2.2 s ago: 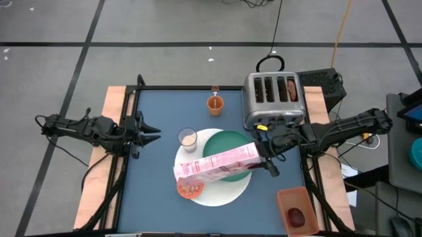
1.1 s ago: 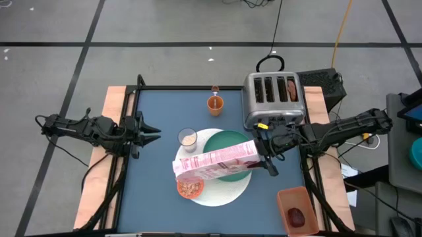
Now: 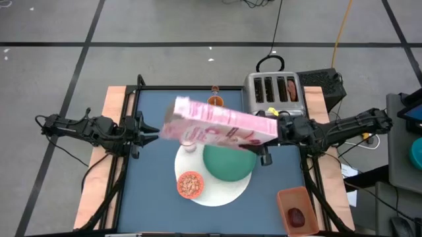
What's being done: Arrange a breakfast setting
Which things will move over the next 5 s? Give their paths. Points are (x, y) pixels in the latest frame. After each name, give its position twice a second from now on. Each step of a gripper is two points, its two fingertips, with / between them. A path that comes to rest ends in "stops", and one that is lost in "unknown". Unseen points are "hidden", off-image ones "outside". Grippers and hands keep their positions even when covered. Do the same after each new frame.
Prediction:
pink cereal box: (219, 124) (221, 121) (224, 119) (226, 118) (226, 118) (225, 118) (225, 118) (225, 119) (224, 119) (222, 118) (220, 118)
robot's left gripper: (162, 132)/(161, 137) (167, 130)/(167, 135) (169, 125)/(170, 131) (171, 119)/(173, 136) (180, 120)/(182, 138) (187, 117)/(190, 135) (204, 117)/(206, 138) (212, 116)/(213, 139) (212, 115)/(213, 138) (212, 112)/(213, 134) (212, 111)/(213, 134)
robot's right gripper: (239, 142)/(238, 130) (244, 137)/(244, 123) (244, 137)/(244, 123) (244, 137)/(244, 123) (244, 137)/(244, 123) (244, 137)/(244, 123) (244, 137)/(244, 123) (244, 137)/(244, 124) (243, 138)/(243, 124) (240, 139)/(240, 126) (238, 138)/(239, 124)

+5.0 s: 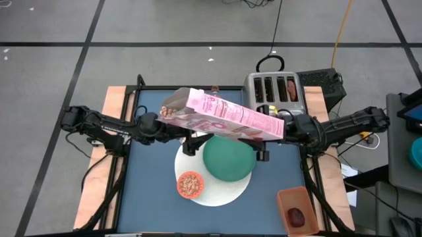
pink cereal box: (220, 118) (220, 118) (221, 118) (221, 118) (220, 117) (220, 118) (219, 116) (219, 112) (216, 107) (214, 102) (212, 99)
robot's left gripper: (212, 111)/(213, 134) (212, 112)/(214, 136) (211, 113)/(212, 139) (212, 117)/(212, 135) (212, 120)/(212, 132) (212, 120)/(212, 132) (211, 119)/(212, 132) (210, 116)/(210, 129) (203, 108)/(204, 121) (203, 108)/(204, 118) (200, 105)/(202, 115)
robot's right gripper: (238, 138)/(239, 124) (238, 137)/(238, 124) (239, 137)/(239, 123) (239, 137)/(239, 123) (238, 137)/(239, 123) (238, 137)/(239, 123) (238, 140)/(238, 121) (243, 137)/(244, 118) (248, 138)/(248, 119) stops

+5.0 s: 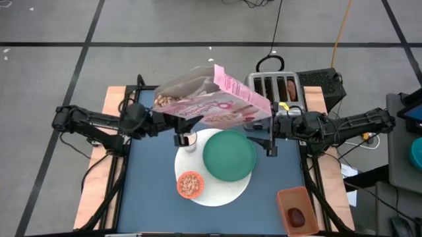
pink cereal box: (212, 99) (197, 88) (168, 77) (160, 83) (157, 86) (153, 89) stops
robot's left gripper: (200, 105)/(202, 115) (186, 94)/(189, 105) (158, 86)/(161, 95) (151, 92)/(155, 99) (150, 94)/(156, 98) (144, 95)/(151, 98) (145, 100)/(151, 103) (145, 102)/(152, 105) (145, 102)/(153, 105) (141, 100)/(154, 105) (135, 102)/(149, 106)

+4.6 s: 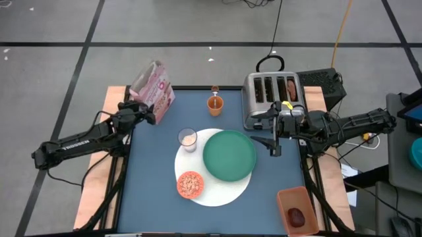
robot's left gripper: (141, 100)/(154, 105) (135, 102)/(149, 107) (142, 106)/(154, 112) (139, 112)/(151, 116) (145, 120)/(156, 125) (158, 121)/(164, 130) (162, 124)/(166, 135) (168, 124)/(172, 136) stops
robot's right gripper: (250, 136)/(251, 117) (250, 136)/(251, 117) (250, 136)/(251, 117) (250, 136)/(251, 117) (250, 136)/(251, 117) (250, 136)/(251, 117) (254, 110)/(262, 97) (274, 87)/(284, 80) (287, 74)/(298, 71) (291, 76)/(303, 74) (286, 83)/(297, 81)

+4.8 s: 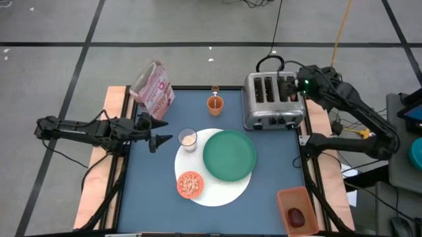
robot's right gripper: (288, 81)/(299, 79) (288, 85)/(299, 83) (288, 88)/(298, 85) (287, 90)/(298, 86) (288, 89)/(295, 87) (289, 89)/(295, 87) (288, 87)/(294, 85) (288, 85)/(294, 84) (288, 86)/(295, 85) stops

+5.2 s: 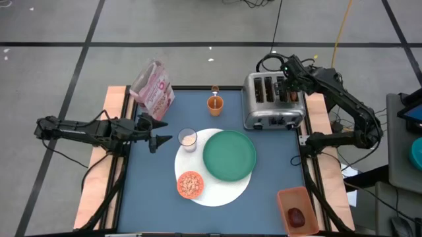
robot's right gripper: (291, 84)/(291, 84) (296, 86)/(296, 86) (294, 83)/(296, 83) (291, 81)/(300, 80) (291, 83)/(299, 83) (290, 85)/(298, 85) (288, 87)/(296, 87) (290, 89)/(296, 89) (290, 89)/(296, 89) (291, 89)/(295, 89) (291, 86)/(295, 86)

